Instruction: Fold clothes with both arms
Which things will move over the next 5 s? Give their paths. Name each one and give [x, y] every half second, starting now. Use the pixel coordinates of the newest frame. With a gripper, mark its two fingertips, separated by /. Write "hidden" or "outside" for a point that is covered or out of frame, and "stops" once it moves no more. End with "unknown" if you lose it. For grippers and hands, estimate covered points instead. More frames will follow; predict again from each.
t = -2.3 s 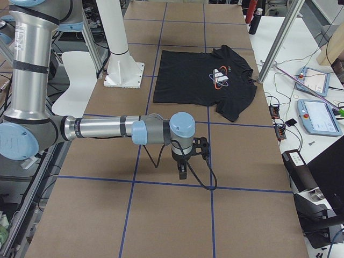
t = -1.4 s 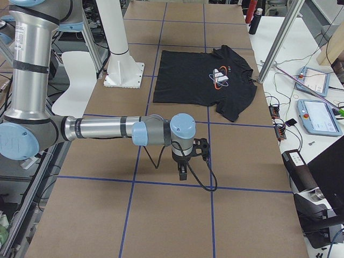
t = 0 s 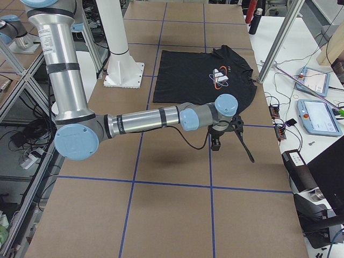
robot's right gripper: [211, 132]/[213, 148] [225, 122]/[228, 136] [231, 117]/[235, 128] [232, 114]/[236, 124] [233, 113]/[237, 123] [234, 116]/[237, 124] [233, 117]/[235, 125] [234, 120]/[234, 121] [235, 105]/[235, 105] [230, 88]/[230, 88] [230, 86]/[230, 86]

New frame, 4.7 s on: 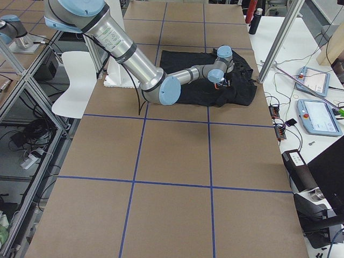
robot's left gripper: outside outside/[195, 0] [206, 8]/[202, 11] [218, 23]/[214, 27] [223, 31]/[220, 35] [225, 37]/[225, 40] [225, 42]/[224, 45] [224, 44]/[224, 46] stops
robot's right gripper: [230, 86]/[230, 87] [229, 87]/[229, 87] [227, 86]/[227, 87] [224, 76]/[223, 85] [218, 74]/[217, 85] [213, 77]/[212, 88] stops

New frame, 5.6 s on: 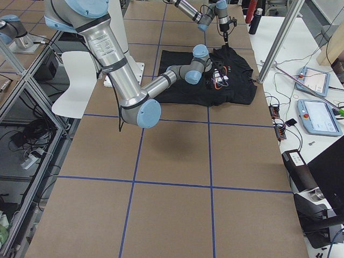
robot's left gripper: [226, 47]/[226, 47] [226, 46]/[226, 46] [225, 54]/[225, 54] [226, 58]/[227, 58] [223, 55]/[225, 56] [210, 46]/[211, 45] [204, 41]/[206, 39] stops
robot's right gripper: [211, 77]/[211, 89] [211, 78]/[210, 89] [211, 80]/[210, 91] [211, 81]/[210, 92] [206, 85]/[203, 96] [188, 89]/[181, 99] [170, 93]/[161, 102] [159, 95]/[150, 101] [156, 96]/[148, 102] [155, 99]/[148, 104] [154, 100]/[150, 104]

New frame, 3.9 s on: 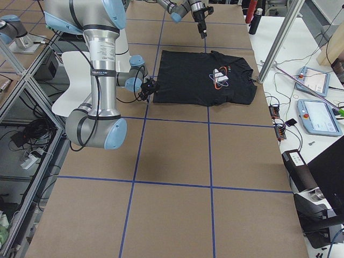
black printed t-shirt: [205, 79] [205, 79] [205, 79] [205, 79] [205, 79] [204, 80] [201, 81] [198, 82] stops
robot's left gripper: [203, 40]/[205, 38] [203, 40]/[205, 39] [203, 41]/[205, 39] [202, 41]/[204, 40] [201, 41]/[204, 40] [189, 38]/[191, 37] [171, 42]/[173, 43] [160, 47]/[163, 50] [157, 50]/[159, 53] [155, 52]/[157, 55] [154, 54]/[155, 56]
robot's right gripper: [156, 96]/[148, 102] [155, 98]/[148, 104] [154, 100]/[149, 104] [153, 101]/[152, 102] [155, 99]/[155, 99] [153, 97]/[153, 97] [146, 99]/[146, 99] [143, 102]/[143, 102] stops

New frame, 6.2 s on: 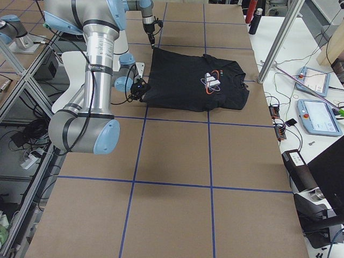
black printed t-shirt: [195, 82] [191, 80] [187, 79] [187, 78] [189, 78] [195, 79] [200, 80] [204, 80] [208, 80] stops
robot's left gripper: [153, 50]/[153, 50] [146, 46]/[146, 46] [144, 43]/[144, 43] [145, 41]/[145, 41] [153, 38]/[153, 38] [171, 33]/[171, 33] [187, 32]/[187, 32] [203, 36]/[203, 36] [210, 38]/[210, 38] [214, 42]/[214, 42] [219, 45]/[219, 45]
robot's right gripper: [141, 101]/[141, 101] [135, 98]/[135, 98] [132, 95]/[132, 95] [132, 92]/[132, 92] [146, 91]/[146, 91] [165, 88]/[165, 88] [179, 90]/[179, 90] [196, 94]/[196, 94] [209, 97]/[209, 97] [219, 102]/[219, 102] [223, 106]/[223, 106]

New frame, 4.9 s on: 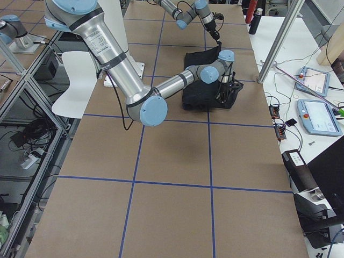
robot's right gripper: [223, 105]/[223, 105] [225, 106]/[225, 106] [230, 102]/[224, 107] [220, 98]/[213, 104] [199, 97]/[192, 104] [193, 99]/[186, 105] [190, 99]/[183, 104] [188, 100]/[183, 104] [187, 101]/[184, 103] [185, 102]/[185, 102] [172, 98]/[172, 98]

